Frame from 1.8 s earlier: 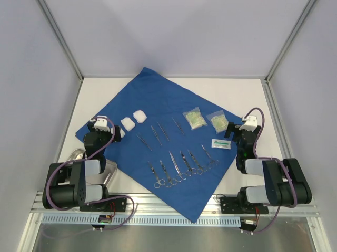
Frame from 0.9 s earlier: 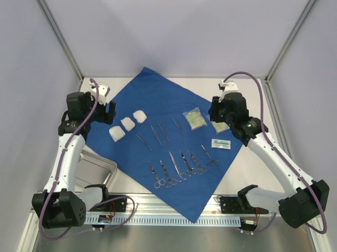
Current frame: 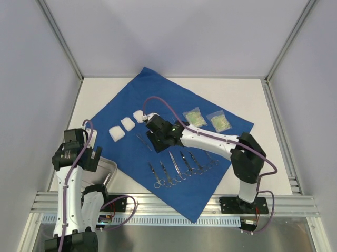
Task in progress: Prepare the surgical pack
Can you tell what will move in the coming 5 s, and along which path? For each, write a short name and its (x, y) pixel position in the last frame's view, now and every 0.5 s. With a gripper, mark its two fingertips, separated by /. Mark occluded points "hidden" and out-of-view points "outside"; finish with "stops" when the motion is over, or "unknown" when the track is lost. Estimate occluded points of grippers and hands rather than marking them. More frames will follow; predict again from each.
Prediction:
steel tweezers: (144, 142) (144, 142) (138, 142) (122, 143) hidden hidden hidden hidden hidden (98, 170) (98, 170)
robot's left gripper: (71, 163)/(91, 167) (72, 160)/(93, 164) (74, 160)/(94, 163) (71, 146)/(93, 150) (74, 148)/(96, 153) (73, 148)/(95, 152) (62, 137)/(88, 142) (63, 138)/(89, 143) (62, 137)/(88, 142) (58, 140)/(85, 145) (64, 146)/(90, 151)
robot's right gripper: (156, 149)/(160, 147) (143, 147)/(148, 143) (146, 145)/(146, 145) (119, 147)/(119, 147) (105, 160)/(105, 160) (106, 162)/(106, 162) (105, 169)/(105, 169) (104, 169)/(106, 167) (100, 167)/(103, 163) (114, 137)/(123, 131) (151, 132)/(160, 128)

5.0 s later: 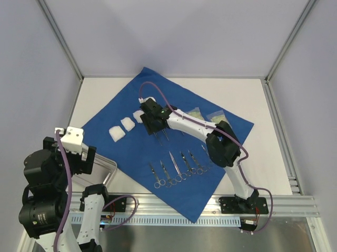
steel tweezers: (156, 135) (156, 135) (128, 145) (104, 152) hidden hidden hidden (98, 164) stops
robot's left gripper: (64, 146)/(90, 151) (65, 147)/(91, 153) (67, 147)/(92, 152) (71, 149)/(96, 156) (74, 151)/(98, 158) (74, 151)/(98, 158) (74, 151)/(98, 158) (69, 150)/(95, 157) (61, 147)/(89, 153) (64, 150)/(90, 155) (66, 151)/(91, 156)
robot's right gripper: (151, 132)/(160, 128) (155, 138)/(158, 136) (150, 138)/(150, 138) (101, 153)/(101, 153) (102, 167)/(102, 167) (99, 171)/(99, 171) (100, 170)/(102, 168) (98, 169)/(102, 164) (116, 143)/(122, 138) (159, 127)/(168, 123) (163, 132)/(164, 132)

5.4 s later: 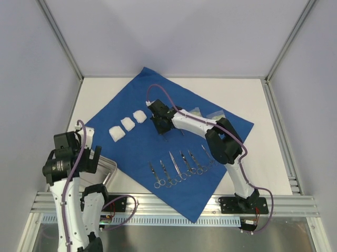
steel tweezers: (161, 132) (119, 145) (104, 156) hidden hidden hidden (98, 159) stops
steel tweezers: (178, 126) (178, 126) (178, 126) (178, 126) (178, 126) (178, 126) (178, 126) (178, 126) (178, 126) (173, 127) (131, 137)
robot's left gripper: (71, 161)/(93, 165) (57, 174)/(78, 168) (53, 181)/(72, 174) (55, 184)/(73, 176) (55, 187)/(73, 179) (56, 186)/(73, 178) (58, 184)/(75, 177) (55, 182)/(73, 175) (54, 182)/(72, 175) (56, 182)/(73, 174) (58, 182)/(75, 175)
robot's right gripper: (161, 133)/(161, 133) (112, 145)/(112, 145) (105, 157)/(105, 157) (102, 162)/(102, 162) (102, 164)/(102, 164) (101, 166)/(103, 164) (98, 159)/(100, 157) (154, 119)/(163, 116) (173, 125)/(180, 123) (178, 125)/(178, 125) (110, 140)/(110, 140)

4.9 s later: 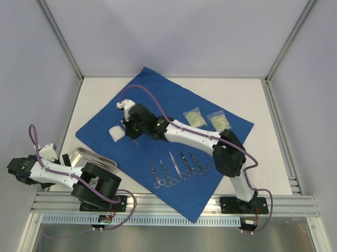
steel tweezers: (131, 137) hidden hidden hidden hidden (101, 163) stops
steel surgical scissors: (156, 176) (156, 176) (156, 176) (156, 176) (156, 176) (156, 176) (156, 176) (156, 176) (156, 175) (157, 174) (148, 171)
robot's left gripper: (57, 182)/(75, 175) (60, 181)/(77, 176) (61, 181)/(78, 175) (61, 181)/(78, 175) (61, 181)/(78, 175) (61, 179)/(78, 174) (63, 180)/(80, 175) stops
robot's right gripper: (127, 133)/(127, 133) (93, 161)/(93, 161) (95, 165)/(95, 165) (99, 166)/(100, 166) (98, 168)/(101, 164) (102, 154)/(106, 151) (148, 165)/(152, 161) (154, 175)/(159, 170) (155, 176)/(159, 173) (157, 174)/(157, 174) (154, 174)/(155, 174)

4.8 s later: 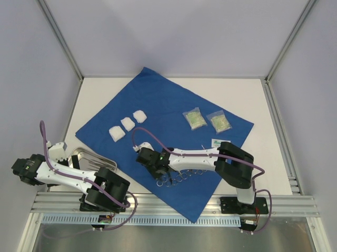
steel surgical scissors: (156, 174) (133, 163) (108, 164) hidden hidden hidden hidden (103, 167) stops
robot's left gripper: (64, 180)/(82, 176) (64, 180)/(82, 176) (59, 175)/(78, 172) (53, 166)/(75, 165) (53, 166)/(75, 165) (53, 166)/(75, 165) (53, 166)/(75, 165) (52, 166)/(74, 165) (52, 165)/(74, 164) (54, 166)/(76, 166) (55, 167)/(77, 167)
robot's right gripper: (156, 174)/(156, 174) (133, 164)/(133, 163) (101, 162)/(101, 161) (89, 175)/(90, 174) (94, 179)/(94, 179) (94, 179)/(95, 178) (95, 180)/(96, 178) (104, 173)/(107, 171) (151, 163)/(159, 157) (168, 175)/(175, 170) (168, 176)/(171, 174)

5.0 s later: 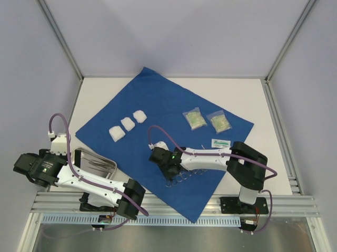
steel surgical scissors: (169, 175) (146, 169) (123, 164) (101, 163) hidden hidden hidden (102, 166) stops
robot's left gripper: (55, 167)/(77, 167) (55, 167)/(77, 167) (54, 166)/(76, 167) (45, 157)/(70, 159) (46, 156)/(71, 158) (46, 156)/(71, 158) (46, 156)/(71, 159) (45, 157)/(70, 160) (45, 157)/(70, 160) (56, 169)/(79, 170) (69, 182)/(89, 180)
robot's right gripper: (168, 176)/(171, 174) (169, 175)/(169, 175) (150, 165)/(150, 165) (98, 164)/(98, 163) (93, 180)/(94, 180) (95, 181)/(96, 180) (95, 181)/(97, 179) (99, 181)/(101, 179) (140, 151)/(145, 148) (184, 163)/(190, 160) (180, 166)/(184, 163)

